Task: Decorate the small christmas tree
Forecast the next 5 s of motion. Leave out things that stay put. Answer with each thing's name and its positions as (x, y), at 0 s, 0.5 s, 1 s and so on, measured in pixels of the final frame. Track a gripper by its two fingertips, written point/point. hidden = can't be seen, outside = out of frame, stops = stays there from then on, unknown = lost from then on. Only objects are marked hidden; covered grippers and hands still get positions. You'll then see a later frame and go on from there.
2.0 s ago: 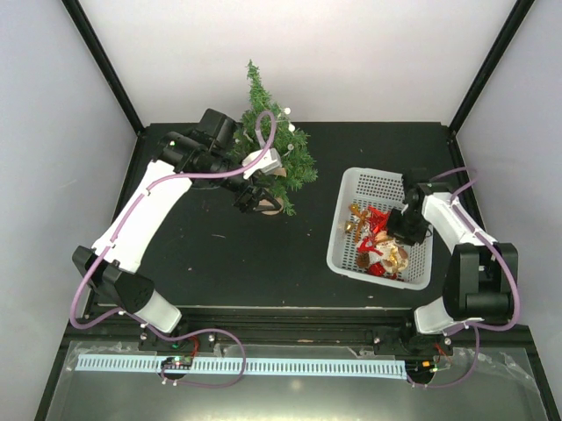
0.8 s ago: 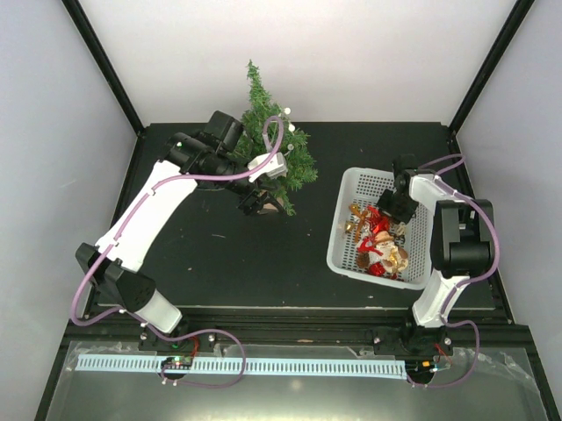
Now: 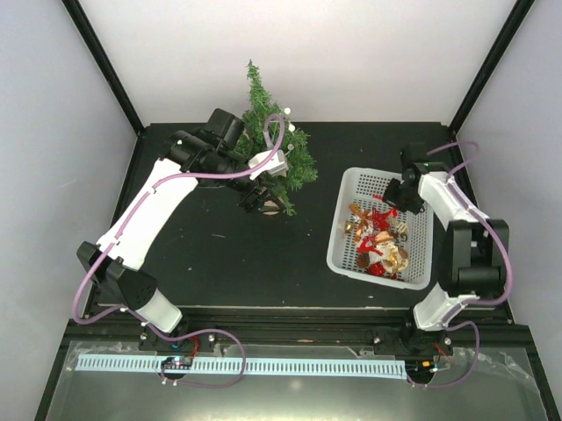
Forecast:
red ribbon bow: (387, 205) (374, 197) (348, 216) (303, 224) (304, 224) (300, 226) (299, 227) stops
robot's left gripper: (279, 187)/(283, 209) (279, 183)/(285, 205) (288, 199)/(292, 214) (294, 201)/(295, 210) (294, 206)/(297, 211) (297, 204)/(299, 207) (298, 205)/(300, 207) (299, 206)/(299, 207) stops
robot's right gripper: (394, 206)/(394, 206) (382, 199)/(382, 199) (348, 218)/(348, 218) (312, 219)/(312, 219) (313, 216)/(313, 216) (308, 218)/(308, 218) (304, 220)/(304, 220) (305, 218)/(305, 218) (306, 217)/(306, 217) (306, 217)/(306, 217) (301, 224)/(313, 216)

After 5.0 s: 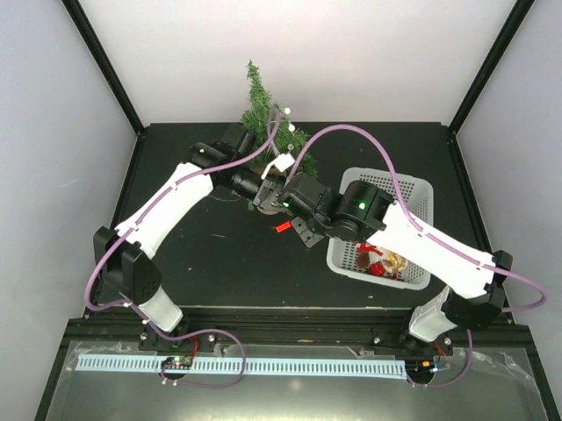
red ribbon bow: (295, 225) (283, 200) (266, 160) (263, 149) (261, 143) (257, 147) stops
robot's left gripper: (300, 210)/(300, 210) (282, 186)/(282, 186) (264, 149)/(264, 149) (263, 135)/(263, 135) (257, 127)/(257, 127) (255, 134)/(255, 134) (256, 140)/(256, 140) (255, 136)/(258, 141) (255, 132)/(260, 140) (254, 130)/(261, 138) (247, 123)/(258, 135)
robot's right gripper: (300, 224)/(314, 214) (341, 183)/(369, 175) (349, 183)/(378, 177) (349, 183)/(377, 178) (348, 185)/(375, 180) (344, 183)/(371, 178) (344, 182)/(370, 177) stops

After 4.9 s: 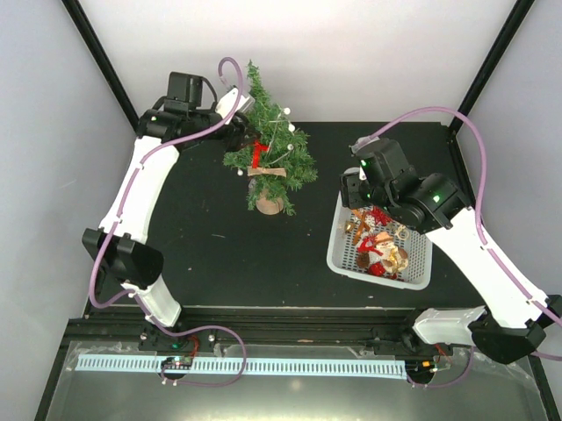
robot's left gripper: (249, 123)/(259, 135) (244, 131)/(249, 138) (250, 141)/(253, 145) (260, 148)/(262, 153) (261, 147)/(264, 152) (261, 149)/(264, 155) (256, 143)/(263, 155) (253, 144)/(255, 146) (256, 145)/(256, 145) (257, 141)/(257, 142) (260, 143)/(261, 144)
robot's right gripper: (340, 183)/(366, 178) (340, 185)/(366, 180) (340, 184)/(366, 179) (343, 184)/(369, 180) (344, 186)/(370, 182) (345, 187)/(370, 182) (345, 188)/(371, 184) (347, 190)/(373, 186) stops

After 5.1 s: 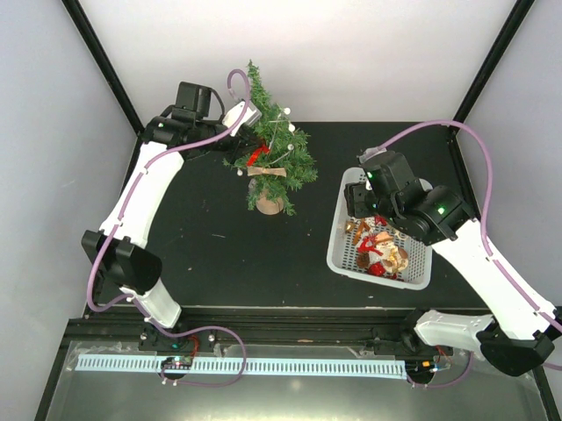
red ribbon bow: (257, 151) (257, 150) (257, 150) (257, 149) (256, 149) (256, 149) (257, 149) (258, 148) (252, 147) (234, 148) (237, 155)
small green Christmas tree: (270, 153) (270, 153) (270, 153) (270, 153) (270, 153) (270, 153) (271, 154) (272, 154) (270, 155) (263, 157) (266, 167)
robot's left gripper: (259, 142)/(261, 145) (254, 136)/(260, 144) (241, 128)/(255, 144) (193, 132)/(213, 157) (183, 137)/(208, 161) (235, 116)/(261, 130) (247, 94)/(268, 98) (262, 95)/(263, 95) (260, 93)/(261, 93) (263, 102)/(263, 103) (265, 113)/(265, 113)
robot's right gripper: (346, 192)/(371, 188) (345, 192)/(371, 188) (347, 192)/(372, 188) (362, 202)/(388, 198) (343, 193)/(366, 190) (320, 168)/(344, 167) (328, 155)/(352, 157) (327, 156)/(350, 157) (325, 161)/(348, 161) stops

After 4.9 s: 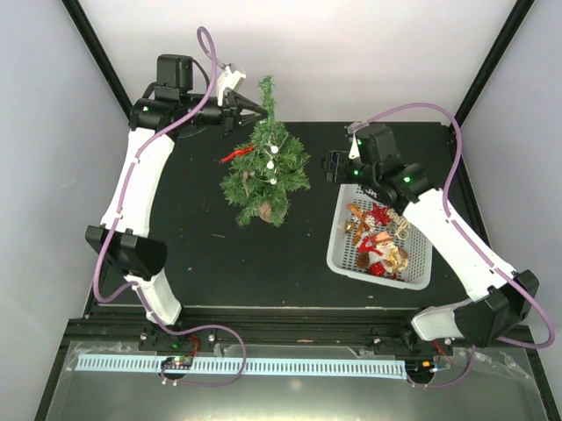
small green Christmas tree: (265, 166) (270, 173) (272, 176) stops
gold bell ornament: (349, 226) (349, 226) (349, 226) (349, 226) (349, 226) (349, 226) (349, 226) (346, 227) (348, 234) (353, 229) (344, 213)
robot's left gripper: (266, 113)/(266, 113) (266, 115)/(266, 116) (264, 127)/(265, 135) (256, 123)/(260, 138) (210, 137)/(222, 154) (210, 159)/(223, 175) (211, 160)/(223, 176) (212, 161)/(224, 177) (213, 162)/(224, 177) (214, 163)/(224, 178) (216, 168)/(226, 183)
robot's right gripper: (323, 162)/(345, 163) (322, 162)/(344, 163) (321, 163)/(344, 163) (323, 164)/(345, 165) (356, 192)/(376, 196) (346, 221)/(356, 224) (349, 217)/(358, 220) (342, 220)/(351, 223) (345, 229)/(348, 230) (351, 223)/(351, 224) (349, 205)/(349, 205)

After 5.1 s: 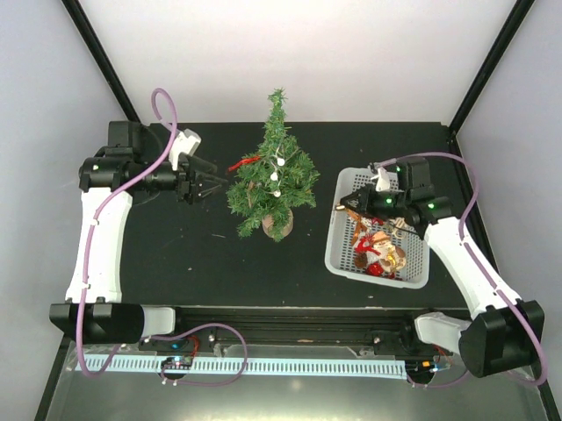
gold bell ornament: (341, 208) (319, 210) (311, 211) (293, 222) (278, 227) (271, 227) (270, 229) stops
robot's left gripper: (216, 169)/(226, 184) (217, 174)/(226, 190) (219, 182)/(227, 197) (231, 194)/(233, 211) (249, 214)/(245, 238) (256, 219)/(251, 242) (258, 223)/(255, 236) (258, 229)/(257, 234) (258, 232)/(258, 232) (255, 232)/(255, 232) (251, 228)/(251, 228)
robot's right gripper: (341, 202)/(341, 202) (321, 202)/(321, 202) (313, 203)/(313, 203) (292, 213)/(292, 213) (275, 216)/(275, 216) (270, 219)/(270, 219) (268, 220)/(268, 220) (268, 220)/(268, 220) (268, 220)/(268, 220) (268, 219)/(268, 219) (270, 226)/(270, 226)

